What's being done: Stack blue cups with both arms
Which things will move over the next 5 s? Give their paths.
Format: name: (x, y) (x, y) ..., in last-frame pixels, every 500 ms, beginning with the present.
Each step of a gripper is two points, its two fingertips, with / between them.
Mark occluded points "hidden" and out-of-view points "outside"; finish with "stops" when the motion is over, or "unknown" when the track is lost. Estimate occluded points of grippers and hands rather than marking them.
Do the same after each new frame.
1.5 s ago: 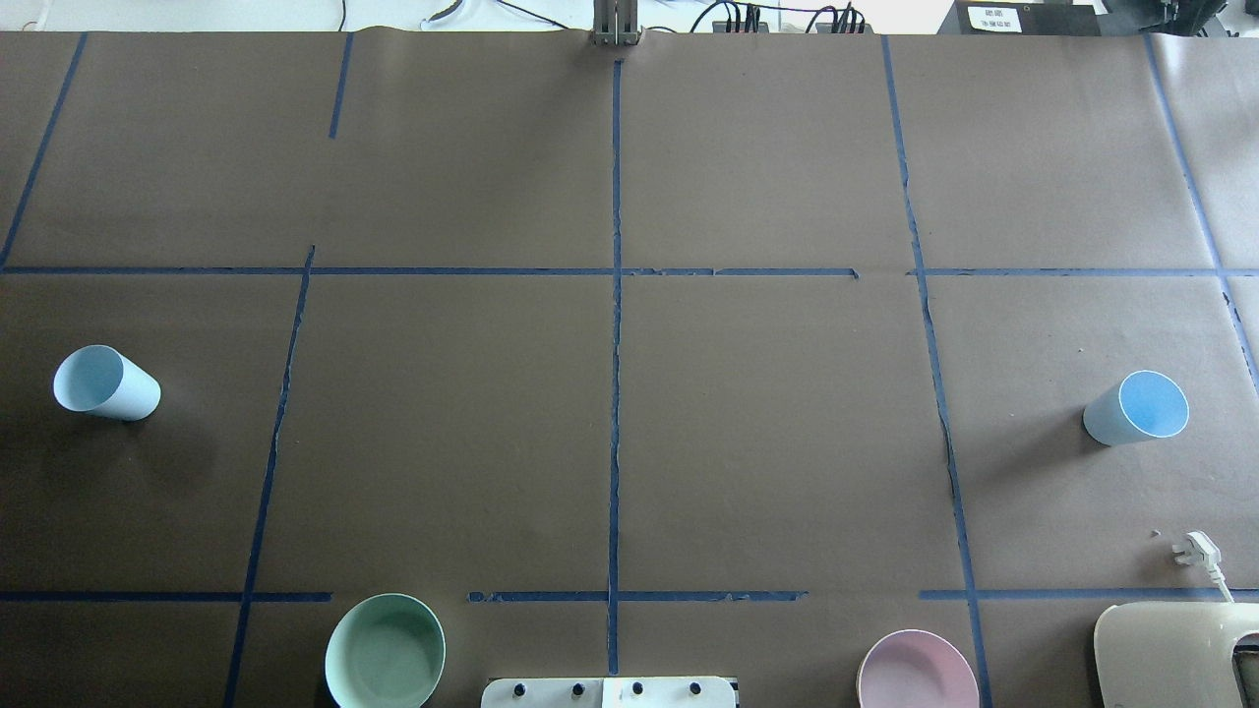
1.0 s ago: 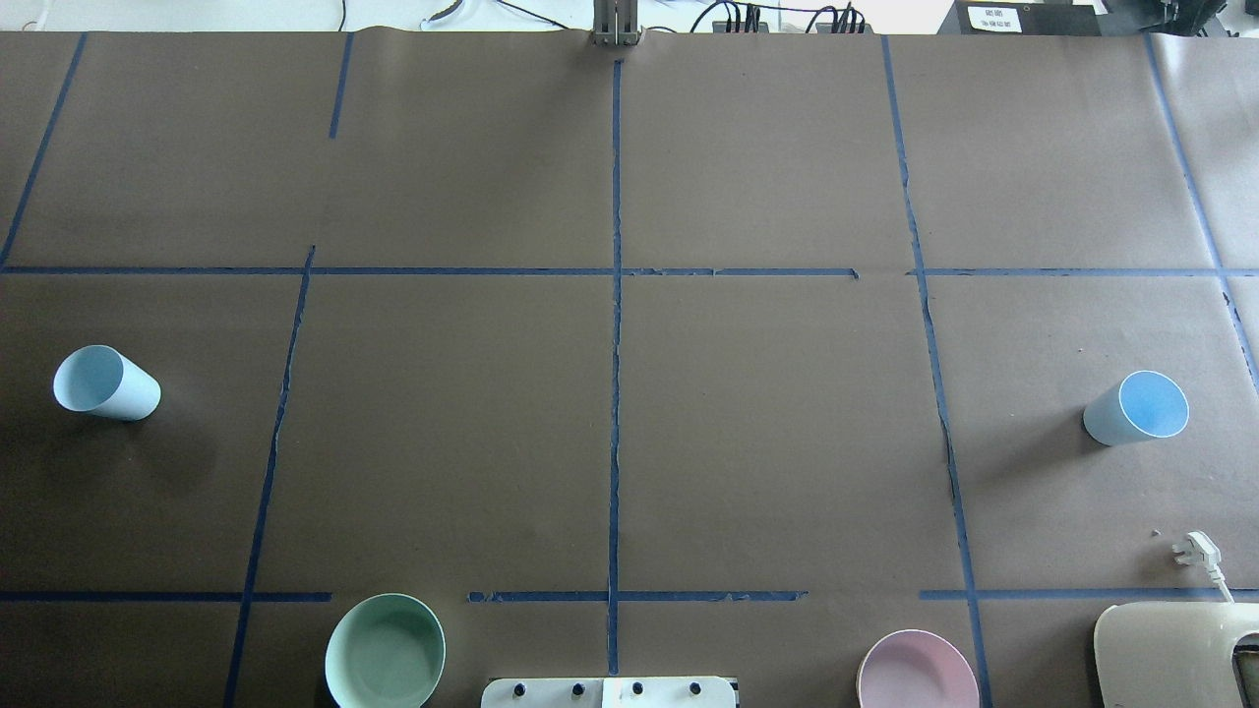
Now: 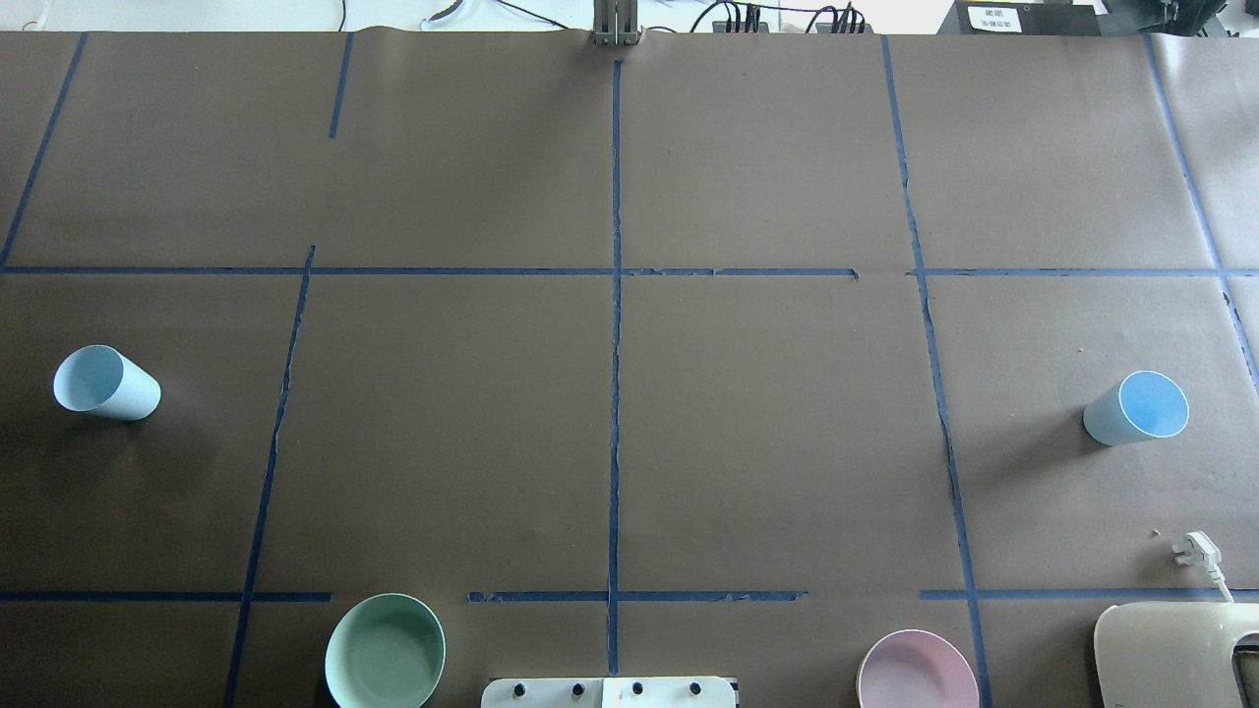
pale blue cup: (106, 384) (106, 384) (106, 384) (121, 374) (191, 330) (385, 327) (540, 354) (593, 370) (595, 376) stops
left gripper: outside outside outside (100, 381)/(89, 386) (164, 331)/(154, 335) (362, 325)/(352, 329) (519, 354)/(509, 358) (552, 363)/(529, 365) (494, 340)/(430, 339) (303, 297)/(223, 284) (59, 254)/(3, 242)

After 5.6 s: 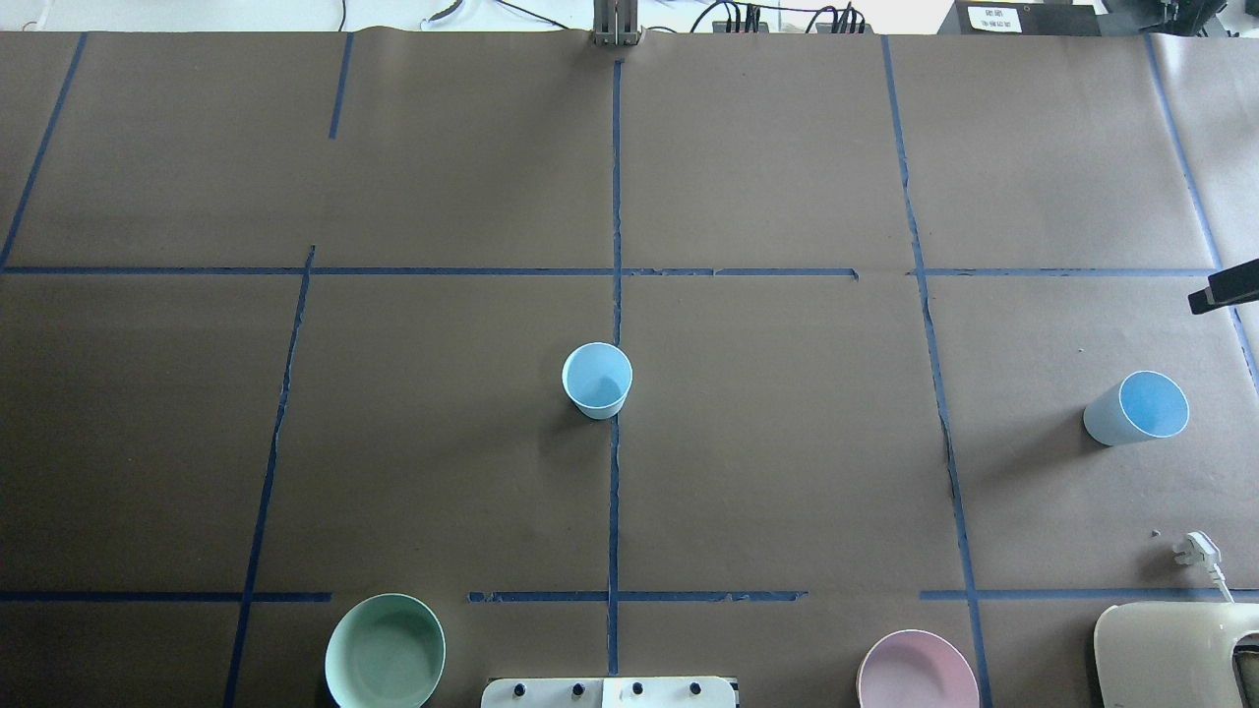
blue cup: (1137, 407) (1137, 407) (1137, 407) (1133, 406) (1018, 350) (847, 266) (665, 302) (597, 343) (592, 363) (595, 372) (596, 374)
right gripper: (1190, 305)/(1257, 299) (1156, 370)/(1231, 367) (1147, 400)/(1204, 398) (1148, 408)/(1174, 407) (1039, 351)/(1052, 353) (871, 270)/(883, 274) (691, 310)/(701, 315) (621, 349)/(632, 353) (610, 356)/(642, 365) (603, 341)/(675, 359) (793, 246)/(877, 252)

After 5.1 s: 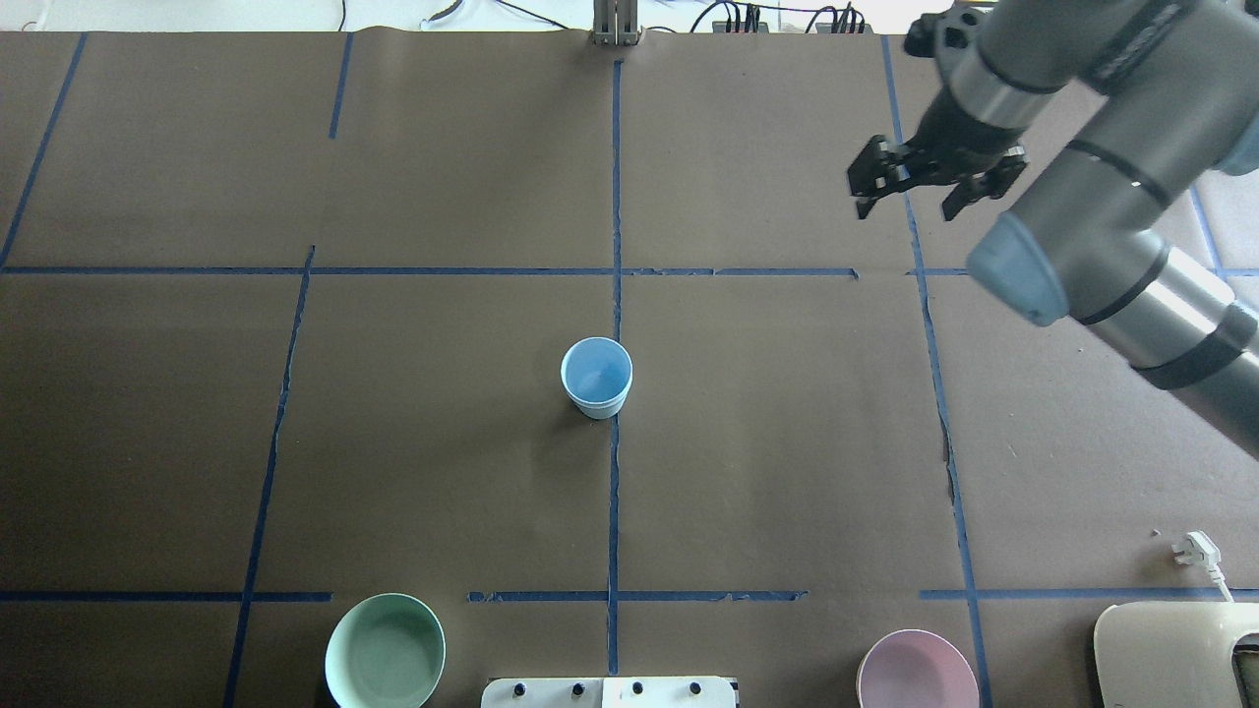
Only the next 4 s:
right gripper: (862, 212)/(948, 214) (1153, 243)/(1202, 233) outside outside outside outside outside outside outside

